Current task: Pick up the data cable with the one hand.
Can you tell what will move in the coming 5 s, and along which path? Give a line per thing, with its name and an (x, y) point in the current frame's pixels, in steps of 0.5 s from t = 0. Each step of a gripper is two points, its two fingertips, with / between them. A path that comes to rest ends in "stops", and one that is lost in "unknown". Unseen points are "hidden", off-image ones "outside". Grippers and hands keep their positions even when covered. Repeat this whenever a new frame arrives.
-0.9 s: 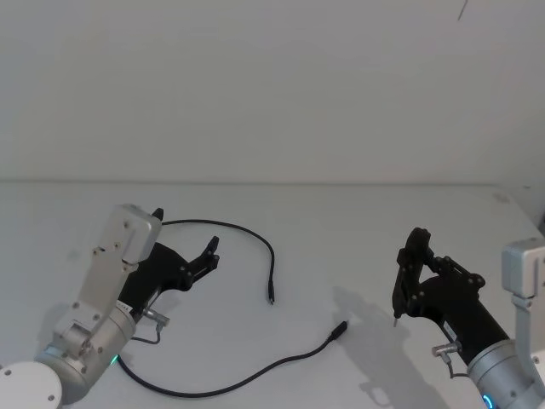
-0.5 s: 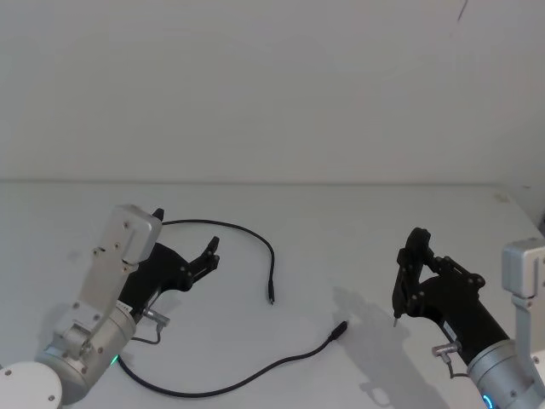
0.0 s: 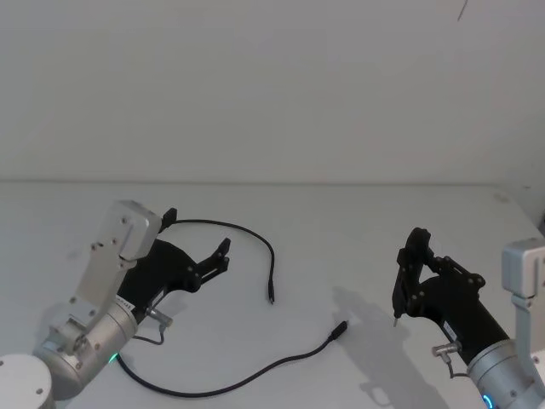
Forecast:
robot's left gripper: (177, 208)/(229, 240) (206, 225)/(252, 261) (236, 265)/(274, 307) (257, 284)/(290, 328) (264, 299)/(295, 344) (269, 311)/(297, 358) (271, 323)/(297, 372) (276, 332)/(298, 371) (288, 345)/(296, 360) (294, 355)/(296, 358) (294, 340)/(295, 343)

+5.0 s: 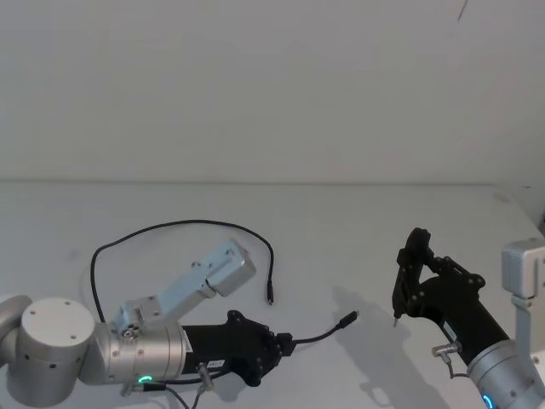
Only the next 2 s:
robot's left gripper: (294, 340)/(295, 343) (292, 323)/(294, 326) (291, 317)/(293, 320) stops
robot's right gripper: (404, 249)/(421, 245) (403, 244)/(420, 240) (392, 209)/(409, 205) (376, 200)/(393, 195) (371, 214)/(387, 209)

